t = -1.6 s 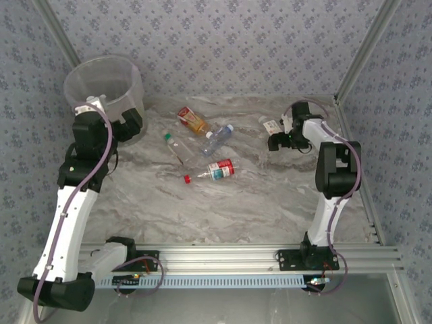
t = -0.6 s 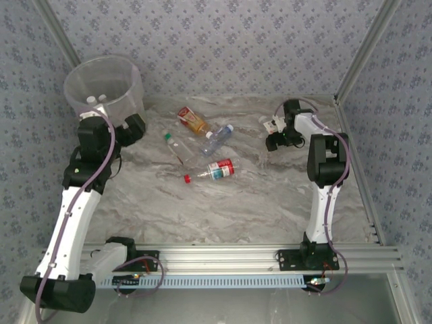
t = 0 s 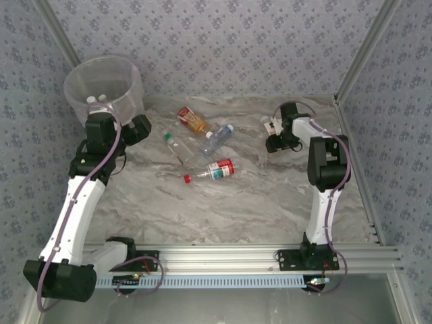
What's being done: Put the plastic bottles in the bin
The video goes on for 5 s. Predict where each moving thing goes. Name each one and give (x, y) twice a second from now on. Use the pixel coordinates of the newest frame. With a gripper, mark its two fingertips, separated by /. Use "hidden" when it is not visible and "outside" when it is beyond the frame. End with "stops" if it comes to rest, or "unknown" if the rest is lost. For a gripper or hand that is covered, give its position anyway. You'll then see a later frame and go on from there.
clear bottle with white label: (271, 128) (267, 128) (259, 129) (236, 132) (222, 134) (219, 133) (218, 133) (216, 134) (213, 133) (204, 128) (190, 113)
robot's left gripper: (122, 132)/(144, 120) (133, 130)/(153, 119) (146, 128)/(165, 118) (172, 124)/(189, 115) (202, 118)/(216, 113) (208, 119)/(217, 116) (209, 119)/(216, 117) (207, 120)/(214, 118) (205, 121)/(212, 119) (194, 116)/(202, 113) (179, 100)/(187, 98)
robot's right gripper: (271, 149)/(284, 146) (268, 150)/(282, 148) (255, 151)/(269, 149) (233, 156)/(246, 150) (220, 160)/(232, 151) (218, 158)/(230, 148) (217, 158)/(229, 149) (213, 161)/(230, 146) (224, 154)/(243, 140) (236, 146)/(259, 137) (245, 142)/(269, 136)

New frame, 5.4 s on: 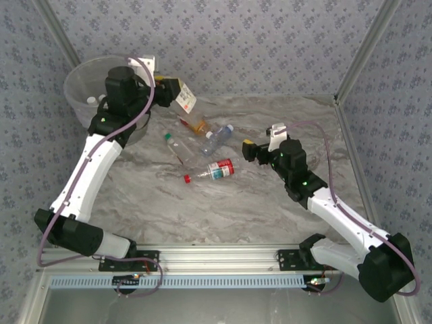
clear bottle with white label: (182, 97) (146, 82) (124, 74) hidden (101, 84) hidden hidden hidden (90, 103) stops
robot's left gripper: (168, 79)/(177, 80) (124, 56)/(135, 56) (86, 37)/(100, 37) (78, 54)/(90, 54) (89, 65)/(99, 65) (90, 68)/(113, 67) (112, 60)/(135, 56) (125, 71)/(152, 64) (150, 125)/(173, 114) (164, 149)/(182, 135) (172, 156)/(188, 144)
robot's right gripper: (247, 140)/(271, 135) (250, 139)/(275, 134) (253, 142)/(277, 137) (252, 145)/(277, 140) (253, 144)/(278, 141) (255, 143)/(280, 141) (259, 141)/(284, 142) (261, 143)/(286, 145) stops

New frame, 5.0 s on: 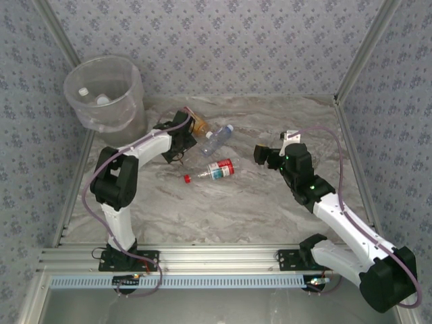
clear bottle with green cap: (180, 149) (181, 148) (182, 142) (182, 128) (177, 112) (150, 93) (122, 73) (102, 61) (108, 78) hidden hidden
robot's left gripper: (172, 156)/(188, 144) (176, 156)/(188, 147) (177, 155)/(187, 149) (174, 137)/(185, 133) (169, 117)/(181, 114) (143, 81)/(155, 77) (102, 66)/(114, 60) (101, 67)/(112, 61) (104, 77)/(123, 66) (98, 95)/(117, 82) (106, 92)/(126, 78)
robot's right gripper: (260, 146)/(284, 147) (245, 154)/(268, 147) (239, 155)/(260, 144) (238, 154)/(260, 142) (235, 155)/(257, 142) (234, 156)/(255, 143) (232, 158)/(254, 145) (232, 161)/(253, 146) stops

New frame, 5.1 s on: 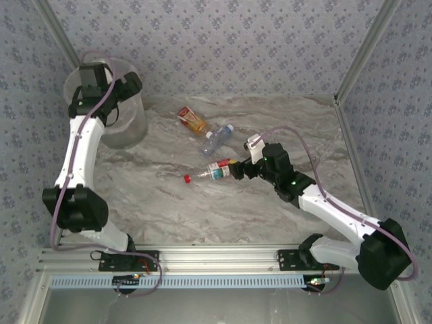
bottle with red cap and label: (214, 171) (214, 171) (214, 171) (214, 171) (214, 173) (216, 170) (215, 163) (213, 153) (207, 139) (181, 114) (143, 88)
robot's left gripper: (112, 93)/(134, 81) (150, 120)/(174, 117) (186, 144)/(206, 154) (206, 162)/(218, 177) (208, 167)/(217, 181) (212, 164)/(220, 176) (213, 162)/(220, 172) (212, 157)/(221, 165) (203, 137)/(212, 141) (180, 118)/(191, 119) (134, 83)/(147, 81)
robot's right gripper: (232, 161)/(253, 149) (230, 159)/(250, 148) (242, 162)/(264, 159) (250, 161)/(274, 162) (253, 162)/(277, 164) (257, 163)/(281, 165) (259, 164)/(282, 166) (256, 163)/(280, 161) (246, 155)/(268, 150) (227, 153)/(247, 143) (217, 155)/(237, 144)

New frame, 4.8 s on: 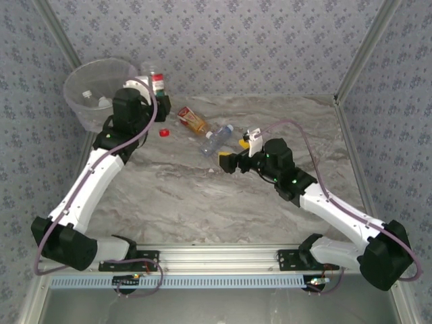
bottle with red cap and label: (157, 96) (122, 77) (87, 58) (82, 58) (90, 86) (91, 102) stops
robot's left gripper: (153, 98)/(165, 97) (106, 66)/(120, 62) (58, 56)/(74, 53) (75, 58)/(90, 58) (73, 71)/(99, 75) (87, 63)/(115, 60) (133, 78)/(159, 74) (168, 118)/(192, 117) (189, 140)/(210, 142) (198, 147)/(219, 150) (206, 146)/(225, 151)
robot's right gripper: (220, 153)/(239, 143) (217, 156)/(236, 145) (219, 155)/(239, 144) (220, 157)/(240, 146) (222, 157)/(243, 146) (224, 156)/(246, 147) (234, 151)/(257, 153) (234, 151)/(257, 157) (236, 153)/(259, 159) (240, 151)/(263, 157) (242, 152)/(265, 158)

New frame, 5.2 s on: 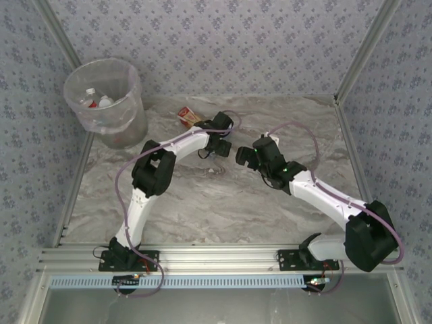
bluish bottle with white cap: (220, 141) (222, 140) (222, 140) (219, 139) (207, 127) (182, 106) (154, 89) (120, 80) (104, 70) (107, 68) (112, 69)
robot's left gripper: (206, 146)/(223, 151) (213, 143)/(226, 146) (215, 143)/(224, 146) (214, 144)/(223, 146) (209, 136)/(219, 137) (187, 108)/(198, 109) (137, 95)/(147, 93) (105, 84)/(114, 80) (100, 75)/(109, 70) (103, 69)/(110, 64) (111, 75)/(123, 68)
robot's right gripper: (242, 153)/(265, 159) (245, 153)/(267, 160) (245, 153)/(268, 159) (245, 151)/(268, 157) (244, 151)/(266, 155) (227, 151)/(247, 147) (209, 155)/(227, 143) (206, 156)/(224, 143) (207, 156)/(226, 143) (210, 156)/(229, 143) (212, 155)/(231, 143)

